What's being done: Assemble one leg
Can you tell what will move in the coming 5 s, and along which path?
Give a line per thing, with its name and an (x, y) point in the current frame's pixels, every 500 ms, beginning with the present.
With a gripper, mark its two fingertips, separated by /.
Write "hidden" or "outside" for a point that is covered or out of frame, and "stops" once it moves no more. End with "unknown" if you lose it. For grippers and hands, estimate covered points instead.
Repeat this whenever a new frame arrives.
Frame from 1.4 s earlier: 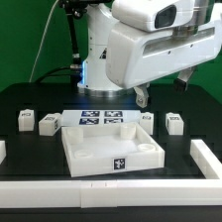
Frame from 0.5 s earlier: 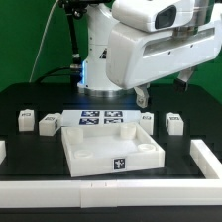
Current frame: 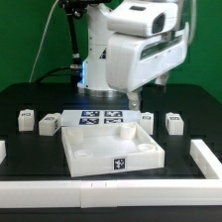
white square tabletop: (111, 148) (111, 148) (111, 148) (111, 148) (111, 148) (111, 148) (111, 148) (113, 150) (114, 152) (119, 157) (145, 161)
gripper: (137, 108)/(155, 96) (128, 112)/(146, 100) (130, 116)/(130, 105) (129, 117)/(128, 106) (115, 123)/(106, 110) (108, 137)/(99, 122) (106, 141)/(98, 125) (102, 134)/(100, 131) (101, 133)/(101, 132) (110, 139)/(110, 138) (139, 143)/(139, 141)

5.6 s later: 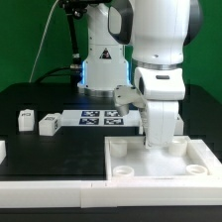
gripper: (149, 145)/(148, 143) (151, 152)/(146, 137) (151, 149)/(146, 134) (150, 121)/(149, 109) (145, 121)/(153, 111) (148, 118)/(175, 113) (155, 115)/(185, 114) (152, 114)/(181, 113) (156, 109)/(185, 108) (158, 111)/(187, 112) (167, 117)/(195, 119)

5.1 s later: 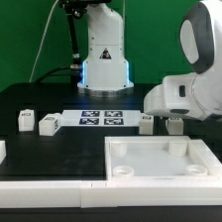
white table leg with tags: (174, 123) (174, 123) (174, 123) (175, 123) (176, 115) (180, 108) (184, 106) (184, 103) (184, 101) (182, 106) (180, 114)
gripper: (167, 118)/(195, 120) (161, 122)/(189, 124) (164, 123)/(186, 124) (169, 123)/(181, 124) (170, 116)/(182, 117) (170, 100)/(182, 101) (172, 102)/(185, 103) (174, 99)/(187, 99) (175, 97)/(190, 96) (172, 103)/(186, 101) (168, 114)/(184, 112)

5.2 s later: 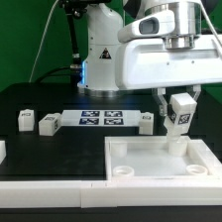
white table leg with tags: (180, 117) (184, 118) (191, 123) (200, 132) (204, 137) (201, 141) (200, 146) (203, 148) stops
gripper: (170, 115)/(186, 113) (166, 116)/(182, 115) (181, 117)/(197, 116) (191, 130)/(208, 129) (196, 134)/(212, 132) (191, 136)/(207, 135) (191, 143)/(206, 142) (184, 144)/(213, 141) (181, 144)/(216, 141) (184, 133)/(219, 130) (182, 135)/(216, 128)

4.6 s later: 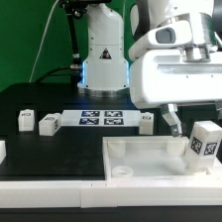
gripper: (186, 136)/(220, 132) (183, 134)/(217, 126) (180, 136)/(215, 129) (180, 140)/(218, 134) (183, 140)/(213, 135) (190, 139)/(206, 136) (190, 138)/(209, 137) (192, 137)/(212, 139) (193, 136)/(217, 140) (182, 140)/outside (188, 147)/(220, 138)

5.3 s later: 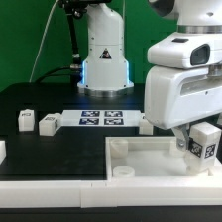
white table leg with tags: (202, 148) (200, 148) (197, 148) (198, 148) (200, 148) (200, 148) (200, 149) (198, 149) (196, 149) (196, 150) (200, 150)
gripper: (189, 148)/(217, 137) (193, 144)/(210, 141) (190, 142)/(209, 143) (192, 141)/(207, 144) (180, 142)/outside (184, 151)/outside (188, 153)/(211, 149) (189, 153)/(206, 151) (188, 151)/(206, 152) (188, 150)/(206, 154) (180, 150)/outside

